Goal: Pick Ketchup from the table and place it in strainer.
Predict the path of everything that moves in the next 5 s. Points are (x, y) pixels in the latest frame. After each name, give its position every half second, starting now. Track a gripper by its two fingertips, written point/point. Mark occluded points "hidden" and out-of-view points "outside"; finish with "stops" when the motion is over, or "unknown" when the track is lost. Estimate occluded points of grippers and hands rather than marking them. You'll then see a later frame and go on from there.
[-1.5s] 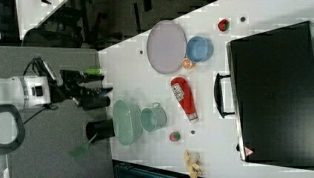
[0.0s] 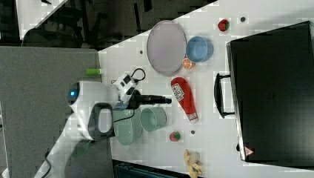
red ketchup bottle: (184, 98) (184, 98) (184, 98) (180, 97) (148, 98) (114, 99) (108, 104) (112, 110) (116, 117) (122, 121) (127, 123)
black robot gripper: (165, 99)/(171, 101) (173, 92)/(178, 94) (179, 89)/(185, 91) (185, 98)/(190, 99) (154, 98)/(159, 98) (122, 99)/(127, 98) (115, 105)/(119, 104) (117, 112)/(121, 112) (119, 120)/(123, 120) (114, 120)/(120, 120) (101, 110)/(110, 115)

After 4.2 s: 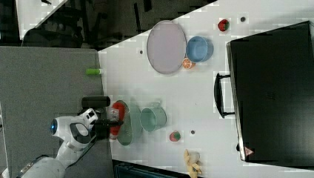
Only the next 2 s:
red ketchup bottle: (117, 119) (125, 122) stops
black robot gripper: (120, 123)/(124, 122) (111, 118)/(118, 118) (95, 105)/(105, 113) (87, 92)/(98, 108) (102, 85)/(112, 106)

